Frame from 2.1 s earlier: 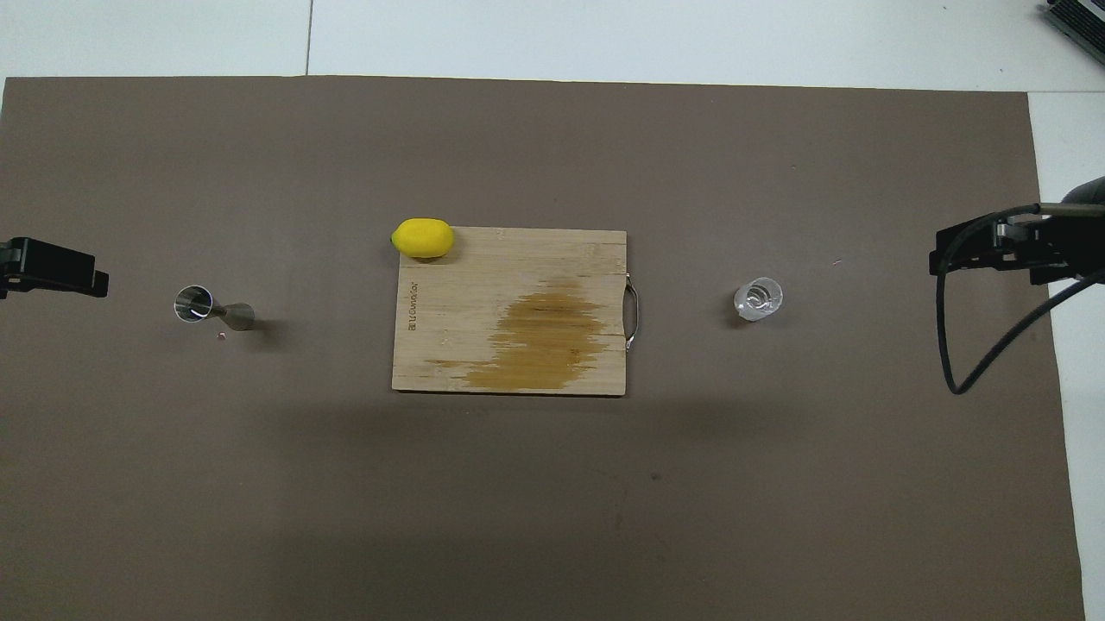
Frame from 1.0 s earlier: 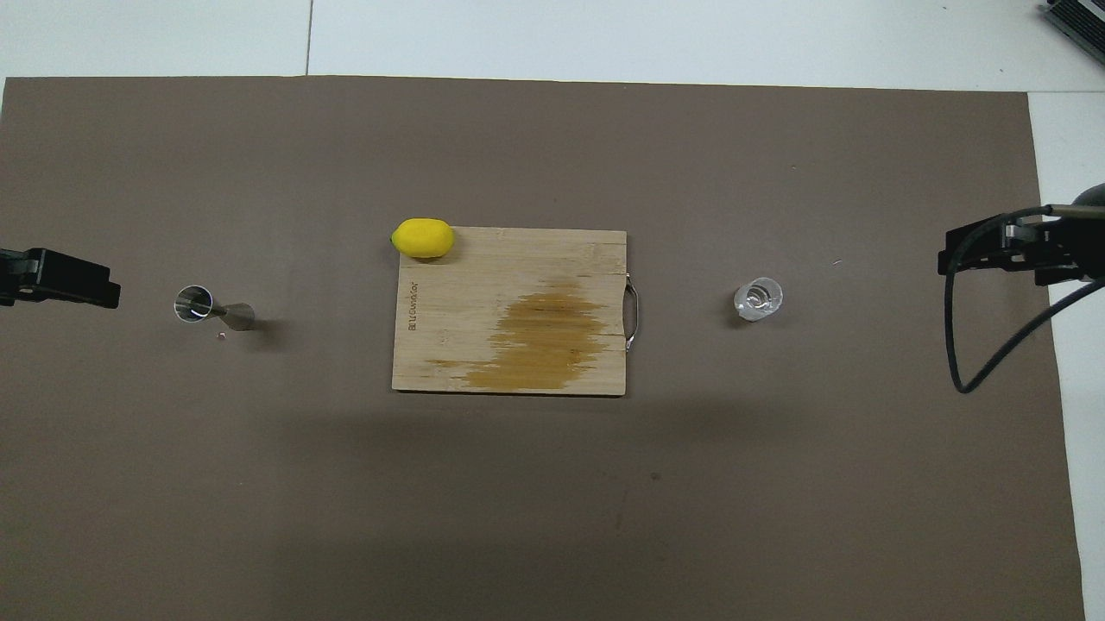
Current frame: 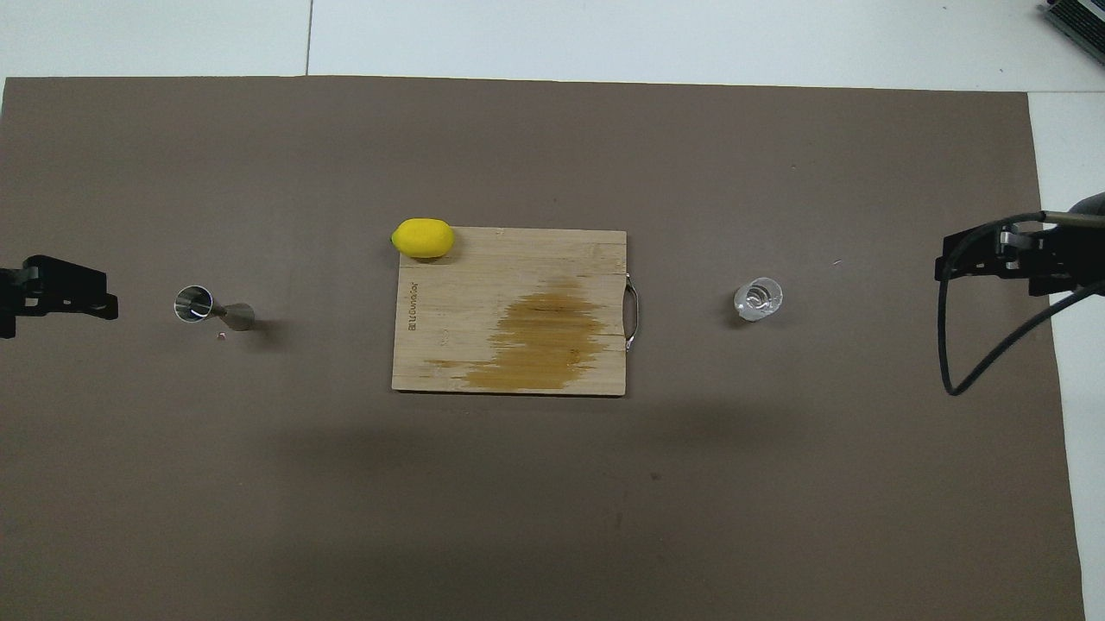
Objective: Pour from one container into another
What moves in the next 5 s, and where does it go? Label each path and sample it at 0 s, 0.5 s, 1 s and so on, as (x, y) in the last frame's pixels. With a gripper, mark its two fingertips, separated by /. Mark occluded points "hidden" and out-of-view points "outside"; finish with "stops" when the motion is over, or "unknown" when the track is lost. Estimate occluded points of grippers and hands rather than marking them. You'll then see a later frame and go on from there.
robot's left gripper: (104, 306)/(8, 326) (90, 278)/(8, 308) (93, 246)/(27, 293) (111, 238)/(82, 307) (117, 251)/(122, 321) (153, 273)/(166, 337) (170, 281)/(183, 343) (186, 277)/(201, 339) (191, 276)/(206, 335) (197, 281)/(209, 329) (199, 281)/(211, 327)
robot's right gripper: (1032, 283)/(943, 270) (1031, 284)/(938, 270) (1029, 296)/(938, 276) (1028, 305)/(937, 285) (1032, 315)/(942, 293) (1032, 317)/(942, 296) (1032, 321)/(941, 299) (1029, 318)/(949, 278) (977, 326)/(931, 257) (943, 315)/(918, 247) (896, 284)/(884, 222)

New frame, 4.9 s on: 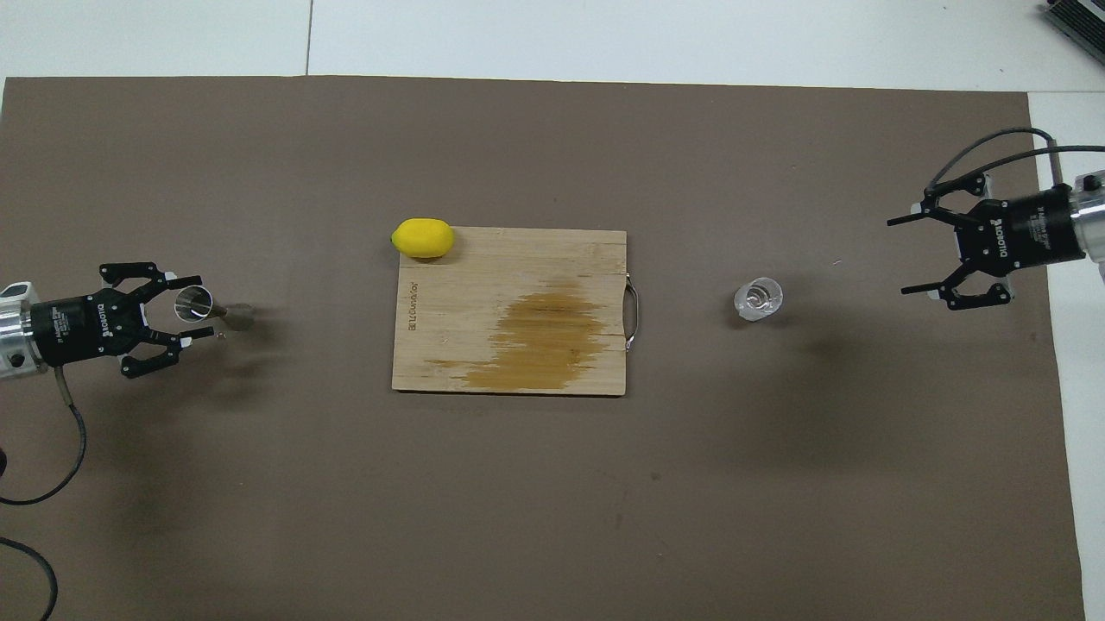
steel jigger: (214, 309) (215, 309) (216, 310) (211, 313) (198, 316) (197, 316) (202, 315) (205, 314) (201, 306) (227, 290) (289, 274)
robot's left gripper: (199, 280)/(210, 327) (205, 285)/(216, 328) (210, 287)/(219, 324) (211, 288)/(219, 321) (212, 292)/(218, 313) (214, 295)/(218, 310) (220, 297)/(223, 308) (225, 296)/(227, 306) (220, 289)/(223, 299) (246, 274)/(248, 284) (311, 256)/(313, 267)
robot's right gripper: (902, 287)/(889, 225) (850, 283)/(843, 228) (799, 303)/(787, 250) (782, 323)/(771, 272) (769, 326)/(759, 275) (759, 327)/(750, 278) (751, 327)/(743, 280) stops

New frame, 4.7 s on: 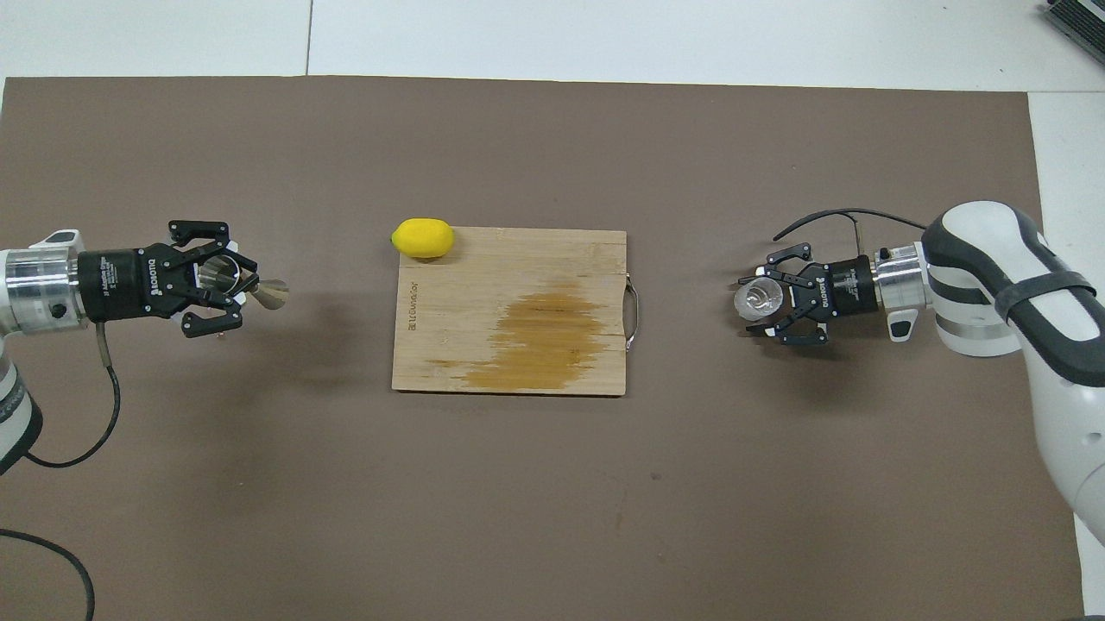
steel jigger: (242, 283) (330, 266) (441, 256) (501, 269) (551, 282) (561, 285) (565, 287) (568, 288) (568, 295) stops
small clear glass: (758, 300) (758, 300) (758, 300) (757, 301) (757, 301) (758, 296) (757, 283) (749, 266) (753, 267) (753, 269) (718, 268)
robot's left gripper: (267, 264)/(269, 274) (360, 245)/(362, 256) (470, 231)/(474, 241) (545, 234)/(550, 244) (578, 261)/(583, 269) (586, 264)/(591, 272) (589, 265)/(594, 273) (587, 261)/(600, 281) (568, 246)/(602, 299) stops
robot's right gripper: (746, 326)/(739, 283) (749, 325)/(743, 284) (748, 322)/(742, 286) (747, 320)/(742, 288) (747, 319)/(741, 287) (749, 314)/(744, 281) (746, 303)/(741, 269) (736, 285)/(732, 249) (743, 287)/(736, 250) (743, 289)/(736, 251) (710, 291)/(703, 253)

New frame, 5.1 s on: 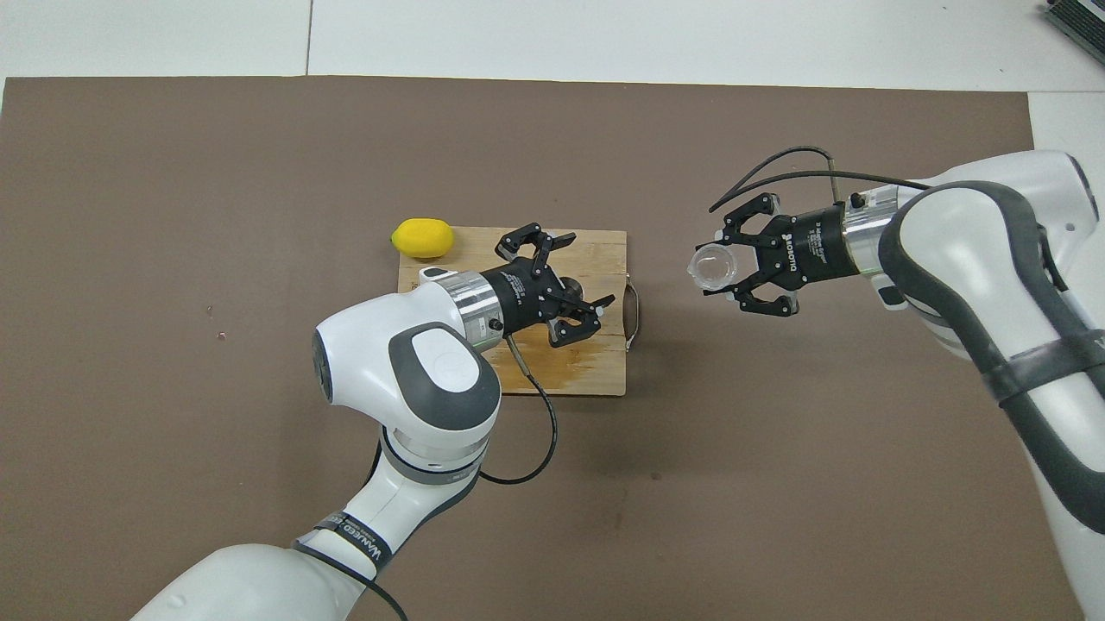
small clear glass: (713, 267) (660, 252) (620, 256) (599, 271) (594, 283) (590, 287) (586, 289) stops
robot's left gripper: (573, 237)/(609, 293) (513, 208)/(546, 271) (363, 192)/(384, 260) (256, 189)/(264, 263) (208, 174)/(195, 247) (213, 184)/(156, 223) (145, 234)/(62, 235) (96, 289)/(0, 281) (115, 305)/(21, 295) (110, 321)/(15, 311) (109, 322)/(13, 312)
robot's right gripper: (706, 290)/(699, 252) (663, 274)/(660, 236) (615, 272)/(615, 234) (607, 292)/(601, 255) (615, 294)/(605, 258) (609, 298)/(596, 263) (613, 294)/(597, 261) (611, 293)/(592, 261) (617, 290)/(597, 259) (611, 291)/(592, 258) (604, 295)/(587, 261)

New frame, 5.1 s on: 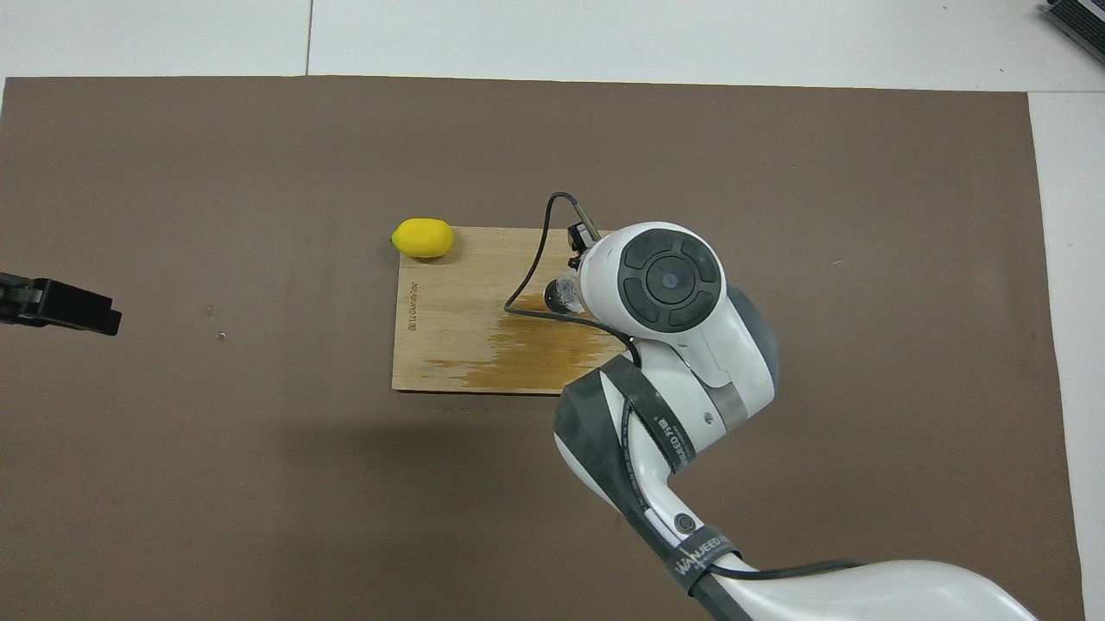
small clear glass: (580, 290) (582, 284) (588, 273) (628, 258) (699, 263) (760, 286) (788, 298) (796, 302) stops
robot's right gripper: (602, 296)/(585, 262) (603, 291)/(589, 256) (604, 286)/(594, 249) (632, 272)/(627, 234) (695, 282)/(689, 246) (752, 308)/(746, 274) (780, 317)/(776, 284) (783, 319)/(779, 287) (811, 330)/(808, 272) (878, 330)/(864, 270) (916, 317)/(864, 283)

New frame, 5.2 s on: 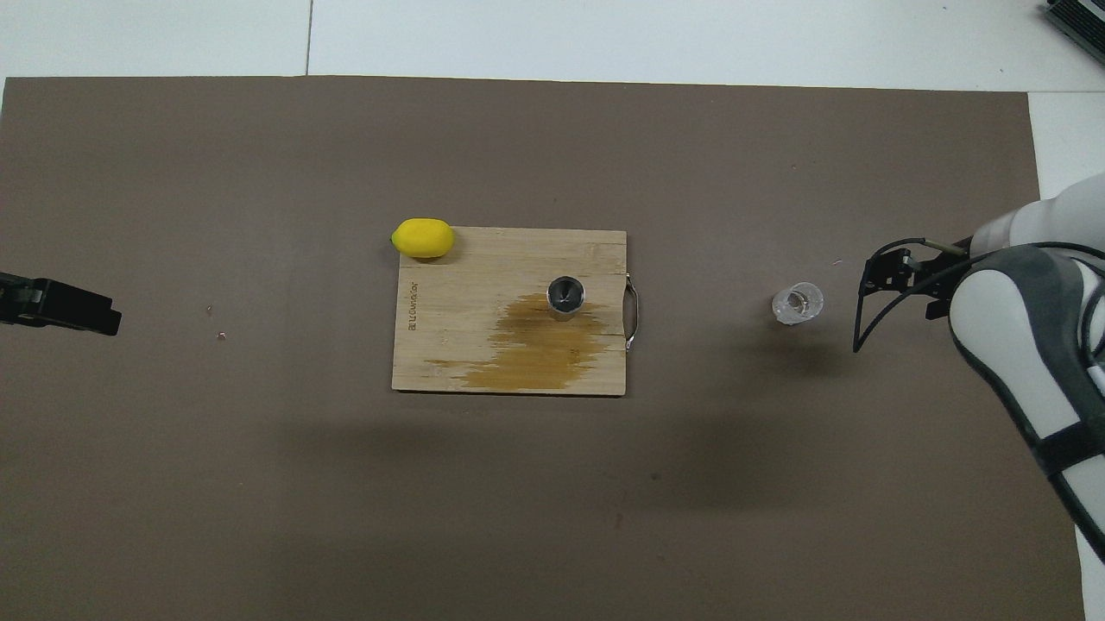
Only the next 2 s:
robot's right gripper: (926, 309)/(863, 288) (923, 282)/(847, 272) (1025, 258)/(927, 249) (1078, 281)/(971, 269) (1045, 302)/(946, 288)

